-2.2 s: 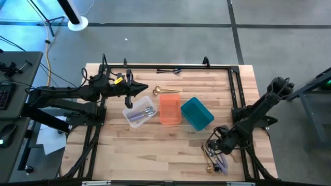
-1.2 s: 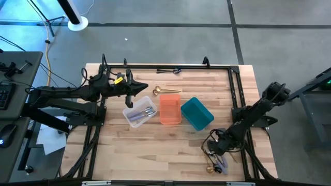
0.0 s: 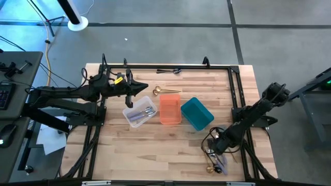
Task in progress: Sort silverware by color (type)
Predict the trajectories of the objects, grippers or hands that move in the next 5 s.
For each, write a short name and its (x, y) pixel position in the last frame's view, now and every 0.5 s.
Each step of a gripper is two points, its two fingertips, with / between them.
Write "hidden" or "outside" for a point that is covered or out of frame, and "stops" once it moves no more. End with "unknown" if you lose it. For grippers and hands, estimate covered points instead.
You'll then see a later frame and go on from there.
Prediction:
silver spoon with lavender handle: (221, 154) (221, 150) (207, 127) (184, 105) (175, 94) (173, 91) (173, 91) (173, 91) (173, 91) stops
robot's left gripper: (148, 85)/(148, 85) (148, 85)/(148, 85) (148, 85)/(148, 85) (150, 85)/(150, 85) (156, 88)/(156, 88) (156, 89)/(156, 89) (158, 87)/(158, 90) (175, 89)/(176, 96) (176, 89)/(176, 95) (176, 91)/(176, 92) (176, 89)/(176, 90)
robot's right gripper: (221, 145)/(221, 145) (221, 146)/(221, 146) (205, 123)/(205, 123) (179, 97)/(179, 97) (174, 90)/(174, 90) (173, 89)/(173, 89) (173, 89)/(173, 89) (172, 88)/(172, 88) (172, 88)/(172, 88) (172, 88)/(172, 88) (175, 90)/(176, 86)

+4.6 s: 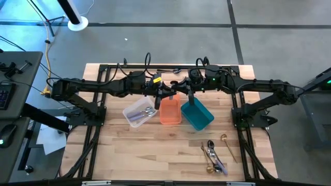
silver spoon with lavender handle: (173, 89) (171, 88) (155, 86) (145, 84) (146, 85) (143, 90) (139, 100) (140, 108) (141, 111) stops
robot's left gripper: (176, 91)/(176, 92) (174, 91)/(174, 91) (160, 88)/(160, 89) (150, 86)/(150, 86) (150, 87)/(150, 88) (145, 91)/(145, 91) (138, 109)/(138, 109) (139, 112)/(139, 112) (137, 115)/(137, 115) stops
robot's right gripper: (172, 88)/(172, 88) (179, 89)/(179, 84) (191, 91)/(192, 85) (188, 93)/(187, 87) stops

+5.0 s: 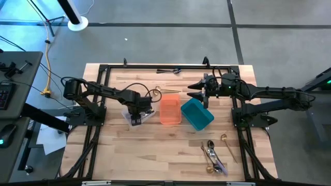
robot's left gripper: (136, 114)/(137, 118) (134, 108)/(134, 113) (148, 87)/(149, 91) (142, 83)/(142, 83) (142, 82)/(142, 82) (142, 84)/(142, 84) (142, 84)/(142, 84) (142, 86)/(142, 86) stops
robot's right gripper: (187, 93)/(188, 87) (187, 93)/(188, 87) (187, 93)/(188, 87) (187, 93)/(188, 87) (187, 93)/(187, 87) (187, 93)/(187, 93) (187, 93)/(187, 93) (188, 93)/(188, 93) (187, 92)/(187, 92) (187, 92)/(187, 92) (201, 138)/(201, 138)

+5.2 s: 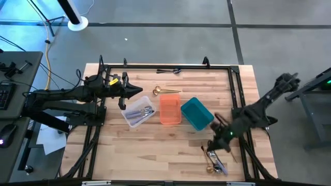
robot's right gripper: (207, 151)/(207, 151) (217, 169)/(217, 169) (216, 162)/(216, 162) (216, 160)/(218, 159) (214, 159)/(217, 157) (213, 158)/(217, 157) (215, 158)/(217, 157) (216, 158)/(217, 157) (216, 156)/(216, 156) (216, 155)/(216, 155) (217, 151)/(217, 151)

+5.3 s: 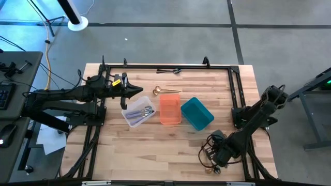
robot's right gripper: (216, 149)/(216, 149) (207, 136)/(207, 136) (216, 155)/(216, 155) (214, 152)/(217, 151) (210, 151)/(214, 150) (213, 147)/(217, 146) (213, 149)/(217, 148) (210, 153)/(214, 152) (209, 150)/(213, 149) (210, 149)/(214, 148) (213, 148)/(213, 148)

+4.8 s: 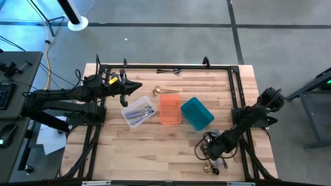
silver spoon with lavender handle: (214, 153) (214, 153) (214, 150) (213, 148) (209, 147) (196, 140) (176, 117) (170, 101) (170, 92) stops
robot's left gripper: (142, 84)/(142, 84) (142, 84)/(142, 84) (142, 84)/(142, 84) (142, 84)/(142, 84) (142, 84)/(142, 84) (142, 84)/(142, 84) (142, 84)/(142, 84) (144, 91)/(144, 91) (149, 94)/(149, 94) (152, 90)/(152, 90) (152, 90)/(152, 90)
robot's right gripper: (213, 148)/(213, 148) (213, 148)/(213, 148) (212, 147)/(212, 147) (211, 146)/(211, 146) (208, 146)/(208, 146) (191, 138)/(191, 138) (173, 113)/(173, 113) (169, 98)/(169, 98) (169, 88)/(169, 88) (168, 92)/(168, 92) (168, 92)/(168, 92)

